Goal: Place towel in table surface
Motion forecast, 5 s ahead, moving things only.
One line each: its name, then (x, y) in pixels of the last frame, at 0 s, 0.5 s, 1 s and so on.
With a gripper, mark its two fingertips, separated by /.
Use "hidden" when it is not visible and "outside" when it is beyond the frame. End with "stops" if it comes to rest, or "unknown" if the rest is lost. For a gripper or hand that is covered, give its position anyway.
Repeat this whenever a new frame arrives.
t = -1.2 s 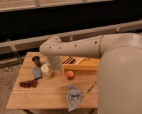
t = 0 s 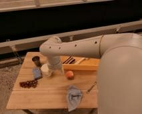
blue-gray towel: (74, 98) (74, 98) (74, 98) (74, 98) (74, 98) (74, 98) (74, 98) (74, 98) (73, 100) (71, 96) (69, 87)
robot's right gripper: (50, 75)/(64, 73) (50, 75)/(64, 73) (50, 75)/(64, 73) (55, 79)/(69, 78) (61, 85)/(74, 85) (64, 88)/(77, 88) (66, 90)/(79, 89) (68, 92)/(80, 91) (72, 93)/(75, 93) (73, 89)/(74, 89) (70, 81)/(71, 81)

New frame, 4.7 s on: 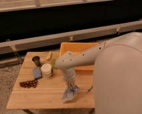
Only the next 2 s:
blue-gray towel: (70, 93) (68, 83) (67, 80) (65, 79) (64, 80)
robot's right gripper: (71, 86)/(72, 86) (69, 77)/(70, 77) (68, 72)/(69, 72) (62, 73)/(72, 71) (55, 75)/(72, 72)

